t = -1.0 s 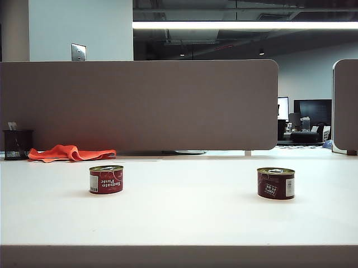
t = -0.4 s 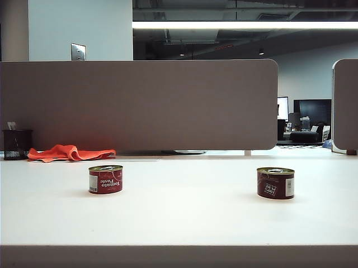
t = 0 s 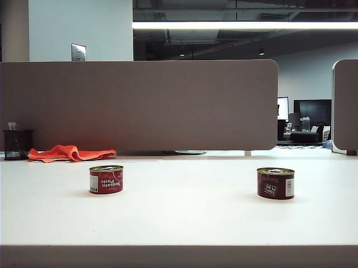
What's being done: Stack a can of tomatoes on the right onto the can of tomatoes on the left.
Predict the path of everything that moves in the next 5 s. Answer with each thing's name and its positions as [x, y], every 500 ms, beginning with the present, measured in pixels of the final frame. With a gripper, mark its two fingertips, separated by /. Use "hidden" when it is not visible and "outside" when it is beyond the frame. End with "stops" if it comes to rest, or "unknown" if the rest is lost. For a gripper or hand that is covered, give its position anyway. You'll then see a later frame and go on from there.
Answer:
dark red tomato paste can: [276, 183] [276, 183] [276, 183] [276, 183] [276, 183] [276, 183] [280, 183] [280, 183] [237, 128] [150, 89] [117, 140]
robot's right gripper: outside outside [336, 16]/[337, 16] [278, 103]/[326, 105] [258, 141]/[304, 145] [257, 171]/[304, 173] [269, 181]/[304, 182] [268, 180]/[301, 181] [230, 129]/[257, 133] [134, 79]/[161, 87] [103, 136]/[133, 138]

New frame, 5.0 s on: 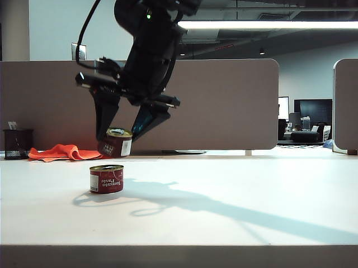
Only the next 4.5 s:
dark red tomato paste can: [115, 143] [108, 153] [107, 158] stops
robot's right gripper: [103, 139]/[133, 141] [97, 140]/[129, 141] [93, 138]/[129, 140] [150, 31]/[164, 36] outside outside outside outside outside outside

